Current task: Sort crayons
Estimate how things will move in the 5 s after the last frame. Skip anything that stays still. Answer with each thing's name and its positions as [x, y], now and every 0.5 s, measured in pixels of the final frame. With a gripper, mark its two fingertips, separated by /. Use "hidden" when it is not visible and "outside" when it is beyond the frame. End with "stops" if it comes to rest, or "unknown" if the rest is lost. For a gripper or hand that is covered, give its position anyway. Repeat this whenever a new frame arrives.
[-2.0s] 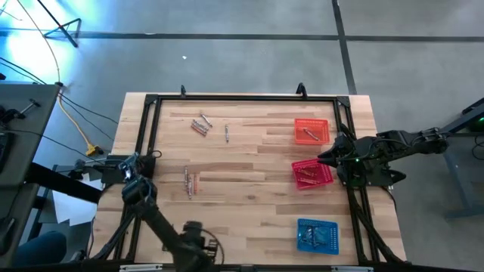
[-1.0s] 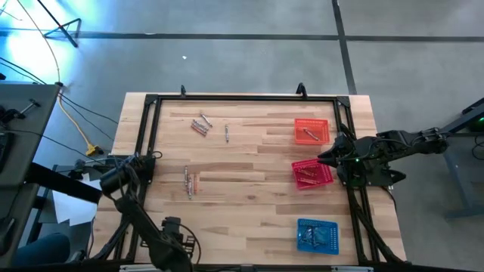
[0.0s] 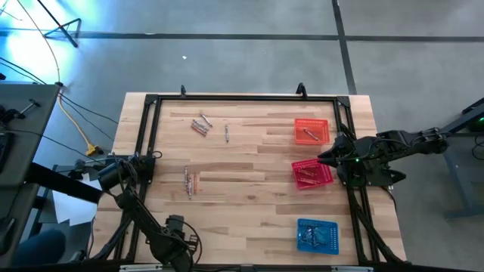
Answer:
blue crayon: hidden hidden [218, 212] [263, 211] [293, 215] [305, 222] [307, 227] stops
robot's left gripper: [177, 236]/[177, 236] [177, 228]/[177, 228] [205, 216]/[205, 216] [270, 212]/[270, 212] [296, 215]/[296, 216] [306, 224]/[306, 225] [307, 230]/[307, 231] stops

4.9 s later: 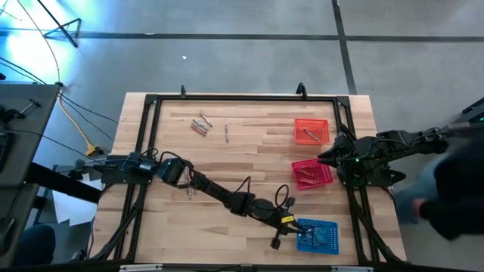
robot's left gripper: [307, 233]/[306, 234] [307, 234]/[307, 235] [308, 232]/[307, 233] [309, 227]/[307, 231] [310, 222]/[308, 227] [272, 202]/[273, 206] [219, 191]/[222, 193] [199, 184]/[202, 187] [196, 179]/[200, 181] [194, 181]/[197, 183] [193, 185]/[196, 187]

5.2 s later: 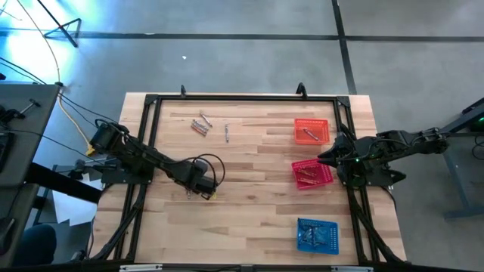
robot's left gripper: [194, 186]/[196, 187] [195, 186]/[195, 186] [200, 187]/[200, 187] [214, 185]/[214, 185] [261, 188]/[261, 188] [267, 173]/[267, 173] [268, 171]/[268, 171] [267, 175]/[267, 175] [267, 176]/[267, 176] stops

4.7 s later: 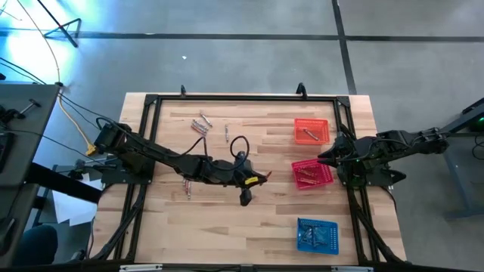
red crayon: [265, 178] [266, 176] [267, 171] [268, 162] [270, 154] [271, 153] [271, 153] [271, 153] [271, 153] [271, 153] [302, 160]
robot's left gripper: [267, 179]/[267, 180] [267, 178]/[267, 179] [268, 172]/[268, 172] [269, 160]/[269, 161] [271, 154]/[271, 154] [272, 153]/[272, 154] [273, 153]/[273, 154] [273, 153]/[273, 154] [273, 155]/[273, 155] [273, 153]/[274, 159] [268, 152]/[271, 160]
robot's right gripper: [318, 162]/[318, 158] [316, 158]/[316, 154] [309, 152]/[311, 149] [304, 147]/[306, 144] [288, 146]/[290, 142] [276, 156]/[278, 151] [274, 153]/[275, 149] [266, 151]/[267, 147] [265, 149]/[265, 149] [266, 149]/[266, 148] [301, 159]/[301, 158]

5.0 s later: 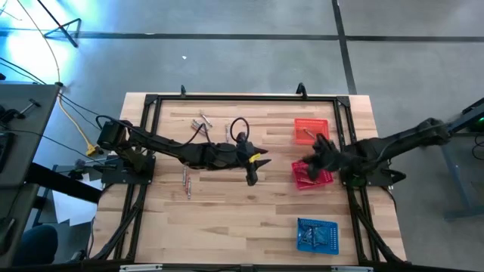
robot's left gripper: [268, 152]/[271, 160] [268, 155]/[270, 162] [267, 156]/[270, 164] [219, 166]/[223, 171] [188, 191]/[193, 195] [189, 191]/[195, 195] [191, 190]/[197, 192] [192, 190]/[196, 192] [190, 188]/[195, 190] stops
robot's right gripper: [301, 159]/[301, 158] [308, 168]/[308, 167] [306, 173]/[309, 170] [300, 171]/[304, 165] [296, 167]/[299, 160] stops

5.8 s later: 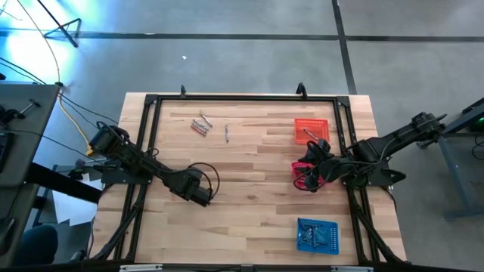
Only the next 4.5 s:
grey-wrapped crayon: hidden hidden [228, 172] [252, 162] [258, 167] [262, 176] [262, 179] stops
robot's left gripper: [189, 191]/[190, 192] [197, 188]/[197, 188] [230, 173]/[230, 173] [253, 161]/[253, 161] [262, 167]/[262, 167] [264, 176]/[264, 176] [265, 180]/[265, 180] stops
robot's right gripper: [296, 168]/[298, 162] [297, 172]/[300, 165] [298, 159]/[301, 152] [281, 166]/[284, 158] [274, 178]/[275, 169] [272, 181]/[272, 172] [271, 180]/[271, 170] [268, 180]/[267, 170] [260, 183]/[259, 174] [259, 180]/[259, 179]

